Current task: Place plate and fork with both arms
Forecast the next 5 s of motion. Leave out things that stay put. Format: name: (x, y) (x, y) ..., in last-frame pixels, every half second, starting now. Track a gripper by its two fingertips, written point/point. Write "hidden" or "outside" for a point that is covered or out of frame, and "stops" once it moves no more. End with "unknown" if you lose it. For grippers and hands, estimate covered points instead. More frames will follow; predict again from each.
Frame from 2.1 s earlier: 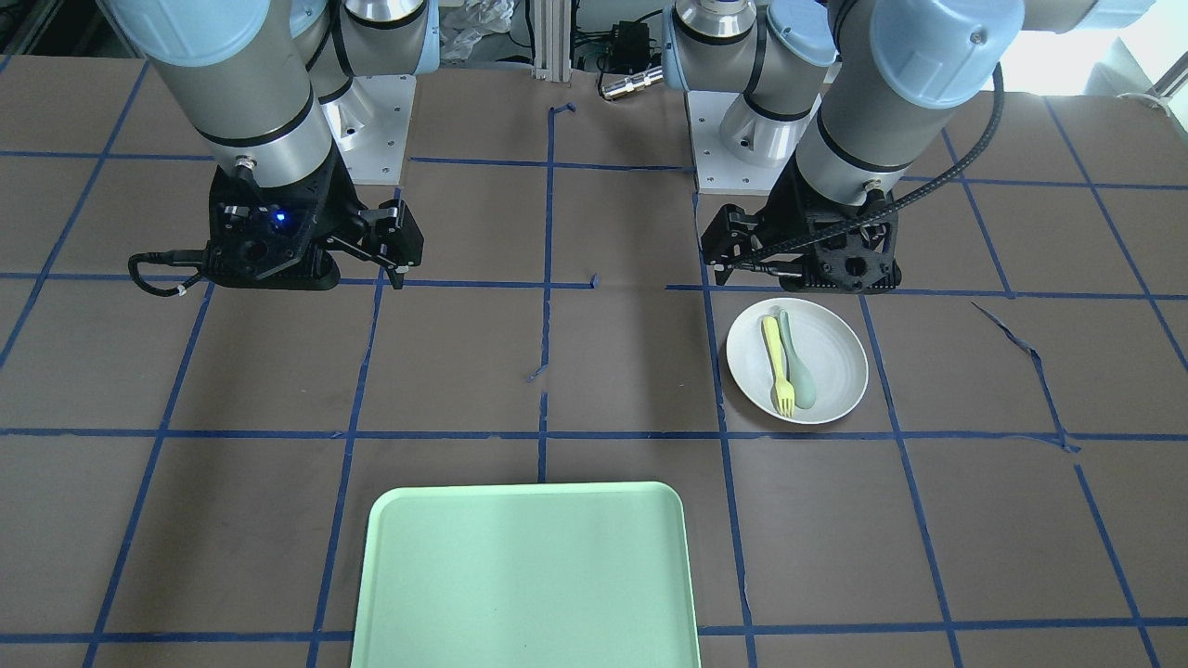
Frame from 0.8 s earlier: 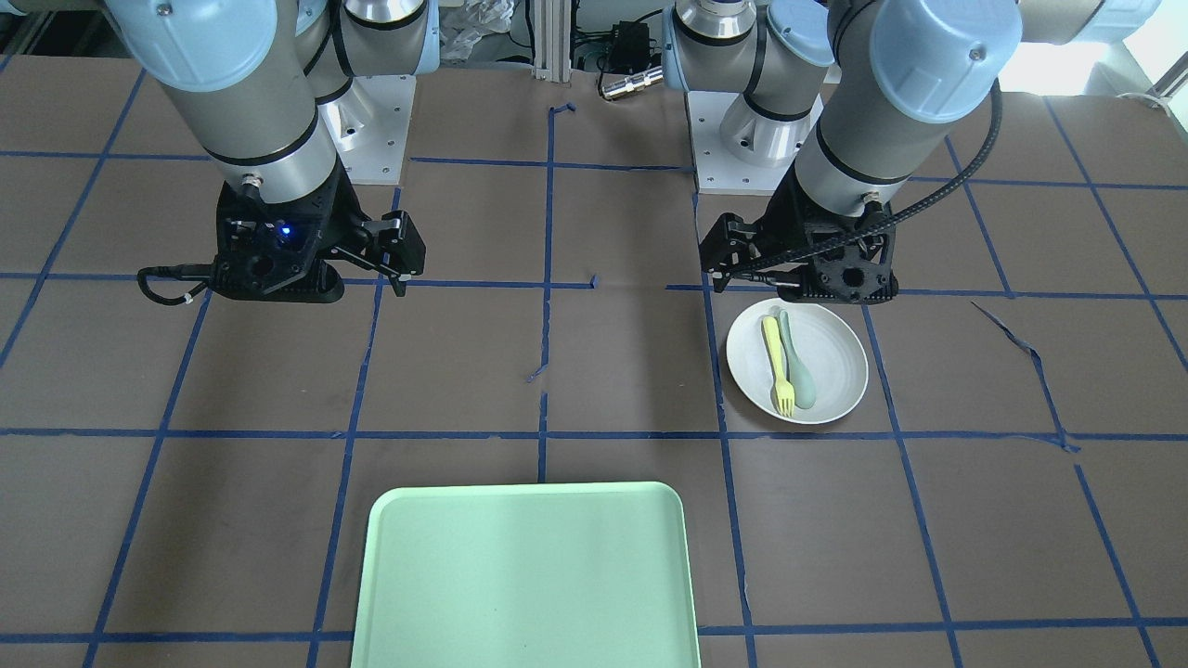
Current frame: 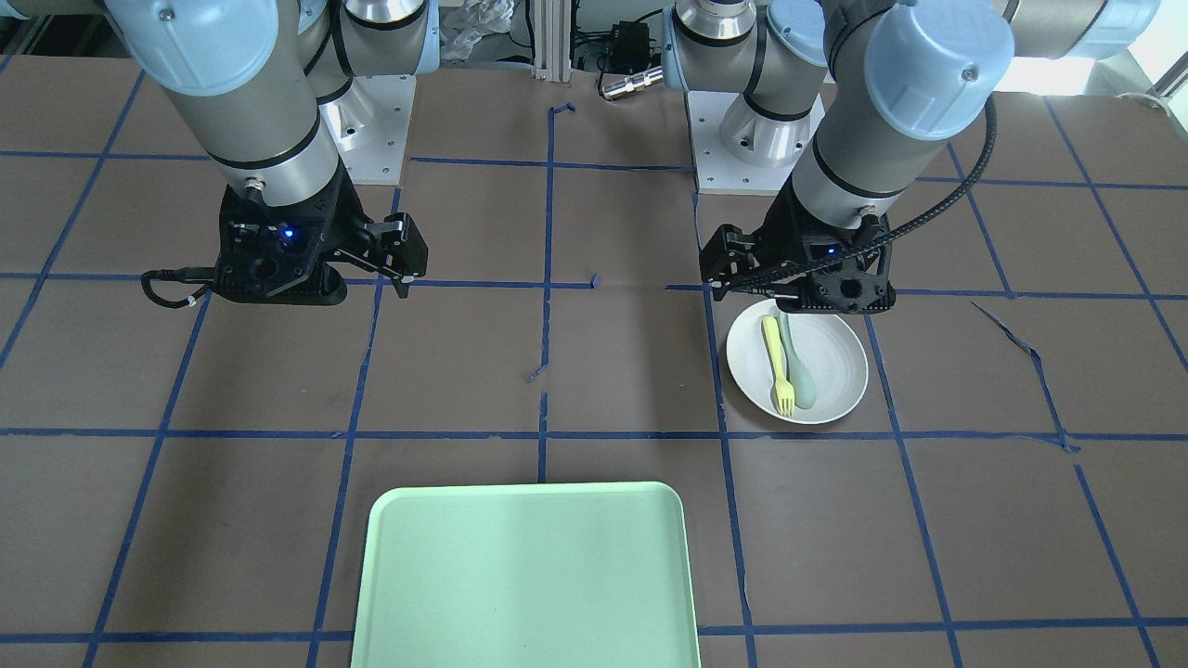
white round plate: (796, 360) (796, 360) (796, 360) (796, 360) (796, 360) (796, 360) (796, 360) (798, 360) (782, 390) (756, 438) (722, 485)
yellow plastic fork: (778, 364) (778, 364) (778, 364) (778, 364) (778, 364) (778, 364) (778, 364) (779, 364) (763, 394) (736, 444) (701, 492)
pale green spoon: (794, 360) (794, 360) (794, 360) (794, 360) (794, 360) (794, 360) (794, 360) (796, 360) (781, 387) (755, 432) (722, 475)
robot's left gripper: (799, 295)/(718, 295) (799, 292)/(718, 292) (819, 297)/(739, 297) (915, 343)/(844, 343) (917, 366)/(862, 362) (890, 364)/(844, 357) (867, 362)/(841, 357) (855, 361)/(847, 360) (871, 365)/(868, 365) (878, 394)/(875, 394) (788, 479)/(785, 479)

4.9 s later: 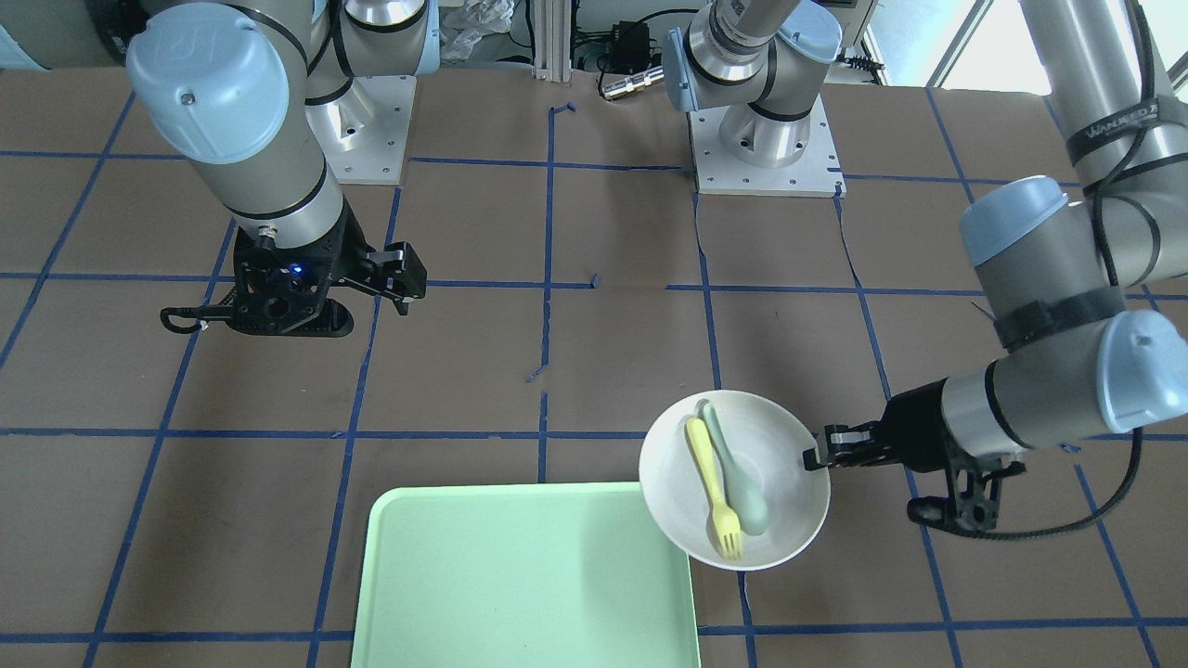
white round plate: (733, 479) (657, 517) (581, 555) (525, 583) stops
yellow plastic fork: (713, 486) (638, 525) (564, 563) (509, 592) stops
pale green spoon: (733, 469) (661, 508) (588, 547) (535, 576) stops
robot's left gripper: (808, 462)/(804, 462) (684, 573)/(680, 573) (621, 591)/(617, 590) (607, 588)/(603, 587) (626, 604)/(593, 596) (746, 553)/(668, 540) (848, 450)/(765, 438) (850, 399)/(769, 387) stops
robot's right gripper: (402, 308)/(316, 306) (404, 308)/(318, 308) (405, 309)/(319, 308) (405, 310)/(319, 309) (405, 328)/(319, 328) (408, 421)/(317, 420) (453, 530)/(385, 528) (496, 583)/(453, 583) (513, 592)/(473, 592) (522, 590)/(484, 590) (522, 589)/(485, 589)

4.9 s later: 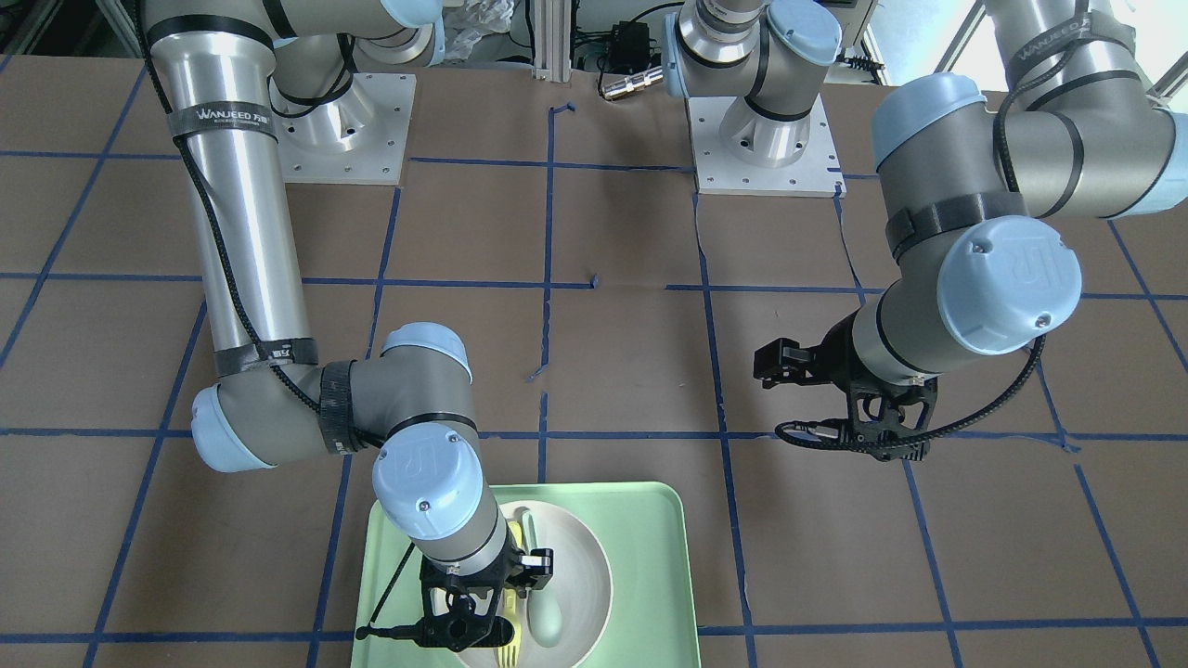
yellow plastic fork: (510, 594) (506, 599) (502, 604) (470, 604) (432, 603) (394, 601) stops
robot's left gripper: (845, 391)/(768, 380) (850, 392)/(773, 380) (859, 393)/(782, 381) (868, 392)/(791, 380) (868, 390)/(791, 377) (868, 389)/(790, 376) (869, 388)/(791, 375) (874, 373)/(793, 368) (865, 352)/(783, 360) (855, 322)/(770, 325) (857, 300)/(771, 300)
robot's right gripper: (522, 589)/(485, 589) (511, 588)/(498, 588) (506, 588)/(498, 588) (453, 595)/(444, 594) (406, 591)/(397, 590) (416, 589)/(391, 587) (430, 574)/(354, 570) (408, 449)/(321, 443) (372, 326)/(278, 320) (385, 292)/(293, 286) (384, 292)/(290, 287)

